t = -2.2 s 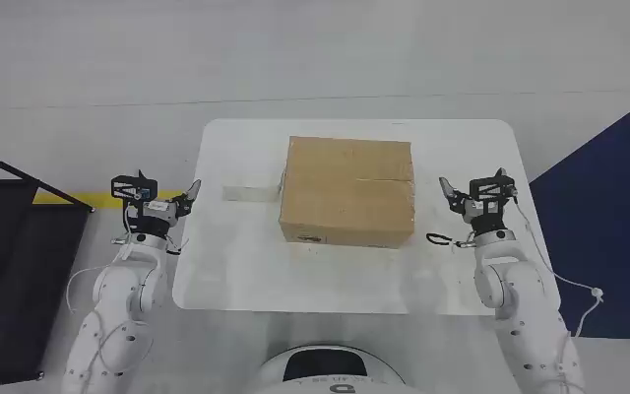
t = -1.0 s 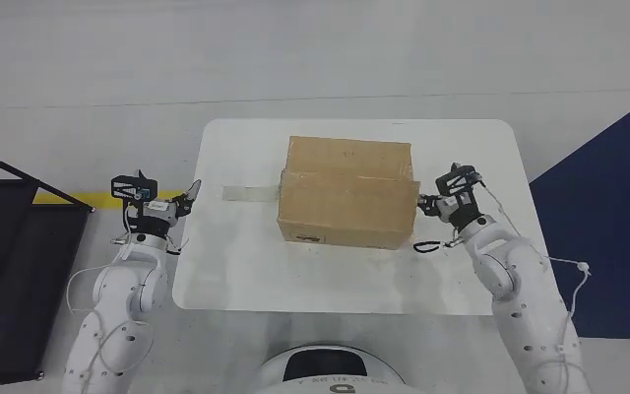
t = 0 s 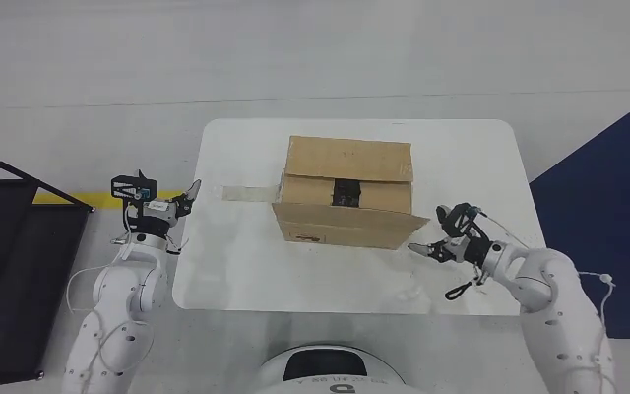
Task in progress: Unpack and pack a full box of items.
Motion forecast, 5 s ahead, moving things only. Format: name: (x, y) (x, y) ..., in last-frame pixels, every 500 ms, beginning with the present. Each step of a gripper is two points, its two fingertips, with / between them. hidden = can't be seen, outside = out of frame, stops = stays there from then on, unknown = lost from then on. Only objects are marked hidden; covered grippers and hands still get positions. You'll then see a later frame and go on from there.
robot's right gripper: (407, 252)/(437, 210) (410, 207)/(455, 173) (415, 197)/(464, 169) (414, 219)/(434, 183) (403, 259)/(424, 213) (402, 246)/(432, 206) (402, 231)/(434, 195) (433, 218)/(461, 182) (397, 192)/(437, 164) (392, 160)/(443, 136) (392, 114)/(446, 99)

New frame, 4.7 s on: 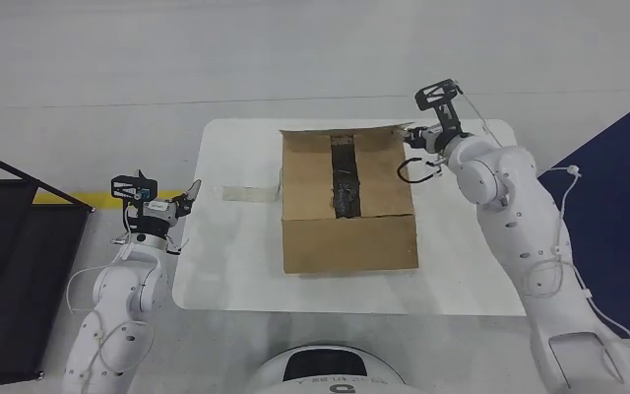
cardboard box: (348, 200) (347, 190) (346, 184) (346, 184) (346, 184) (337, 187) (336, 187) (330, 186) stops
clear plastic bottle: (339, 191) (339, 191) (339, 191) (339, 191) (339, 191) (324, 194) stops
long metal rod: (366, 174) (366, 174) (366, 174) (366, 174) (366, 174) (350, 173) stops
round metal flange: (351, 195) (351, 195) (351, 195) (351, 195) (351, 195) (338, 195) stops
robot's left gripper: (137, 173)/(202, 182) (137, 173)/(202, 182) (137, 173)/(202, 182) (137, 173)/(202, 182) (137, 173)/(202, 182) (137, 173)/(202, 182) (137, 173)/(202, 182) (135, 171)/(201, 179) (145, 154)/(212, 165) (172, 159)/(234, 176) (190, 165)/(245, 187)
robot's right gripper: (389, 134)/(442, 112) (394, 124)/(446, 107) (385, 93)/(439, 73) (365, 106)/(410, 83) (316, 165)/(335, 151) (298, 163)/(310, 156) (275, 167)/(283, 165) (250, 204)/(263, 196) (248, 205)/(268, 195) (251, 189)/(272, 178) (323, 112)/(339, 103)

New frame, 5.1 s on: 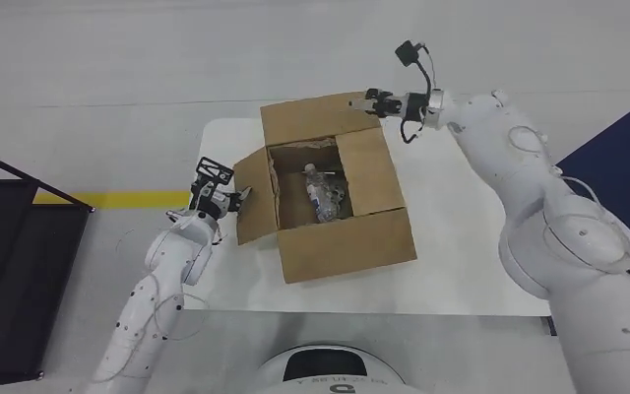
cardboard box: (329, 186) (338, 186) (344, 186) (339, 186) (336, 186) (340, 186) (347, 185) stops
long metal rod: (346, 172) (351, 172) (359, 174) (364, 178) stops
robot's left gripper: (200, 165)/(252, 189) (226, 153)/(274, 182) (241, 139)/(288, 170) (254, 122)/(303, 154) (319, 161)/(347, 206) (365, 142)/(413, 185) (393, 149)/(436, 193) (321, 88)/(385, 109) (197, 104)/(264, 109) (156, 132)/(219, 128) (160, 144)/(220, 141)
robot's right gripper: (350, 106)/(364, 100) (393, 124)/(403, 126) (400, 146)/(402, 153) (425, 159)/(420, 165) (427, 162)/(420, 171) (431, 159)/(420, 169) (524, 150)/(504, 145) (470, 154)/(463, 151) (443, 171)/(458, 179) (464, 119)/(483, 129) (410, 131)/(423, 118)

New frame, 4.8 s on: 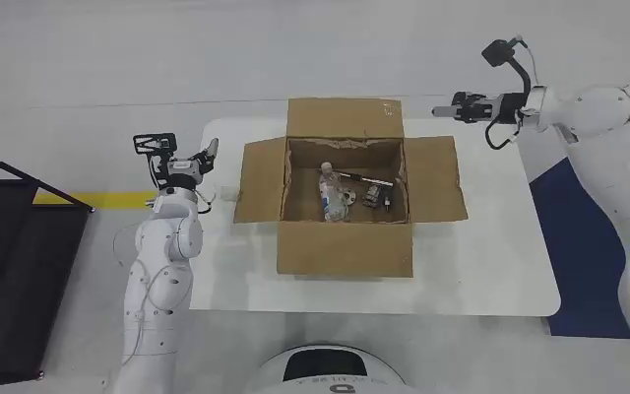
clear plastic bottle: (332, 193) (332, 193) (332, 193) (332, 193) (331, 193) (331, 192) (328, 188) (332, 169) (347, 177) (359, 206) (355, 215)
long metal rod: (363, 178) (363, 178) (363, 178) (363, 178) (363, 178) (363, 178) (363, 177) (363, 176) (357, 175) (349, 172) (349, 172)
robot's right gripper: (434, 114)/(453, 104) (409, 135)/(428, 115) (350, 192)/(372, 158) (334, 195)/(348, 183) (325, 191)/(341, 183) (325, 191)/(344, 184) (328, 191)/(331, 190) (329, 155)/(332, 153) (345, 164)/(347, 161) (351, 169)/(351, 169) (334, 206)/(362, 182)

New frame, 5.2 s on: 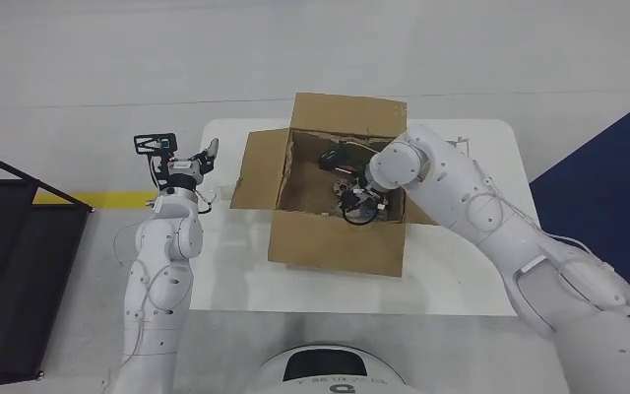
cardboard box: (345, 181) (345, 181) (345, 181) (345, 181) (345, 181) (345, 181) (345, 181) (345, 186) (346, 195) stops
robot's right gripper: (330, 218)/(360, 188) (328, 228)/(354, 194) (332, 220)/(345, 203) (335, 189)/(335, 188) (335, 189)/(335, 188) (335, 189)/(335, 188) (330, 206)/(338, 194) (343, 234)/(361, 192) (350, 243)/(371, 203) (353, 239)/(369, 212) (344, 224)/(357, 202)

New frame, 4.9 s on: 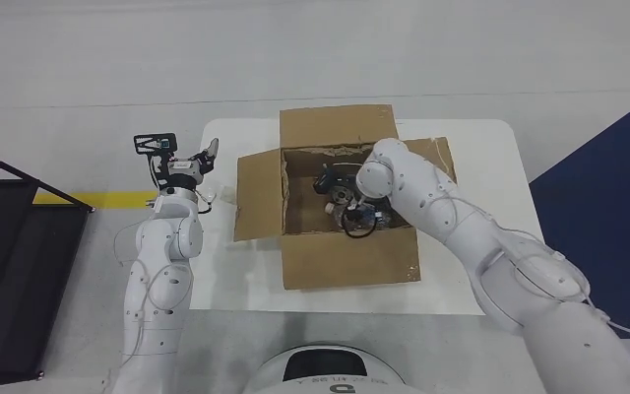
cardboard box: (346, 195) (346, 198) (345, 201) (345, 202) (345, 202) (345, 202) (349, 208) stops
clear plastic bottle: (358, 217) (358, 219) (358, 221) (358, 222) (358, 224) (358, 222) (369, 220) (375, 223) (435, 206) (495, 189) (522, 181)
long metal rod: (351, 182) (353, 185) (354, 188) (354, 188) (354, 188) (354, 188) (360, 192) stops
robot's right gripper: (344, 227)/(358, 203) (355, 215)/(357, 210) (367, 219)/(367, 219) (356, 230)/(369, 212) (354, 231)/(364, 218) (352, 228)/(360, 214) (360, 229)/(366, 215) (365, 229)/(370, 213) (468, 164)/(473, 150) (526, 175)/(532, 170) (519, 175)/(526, 172)

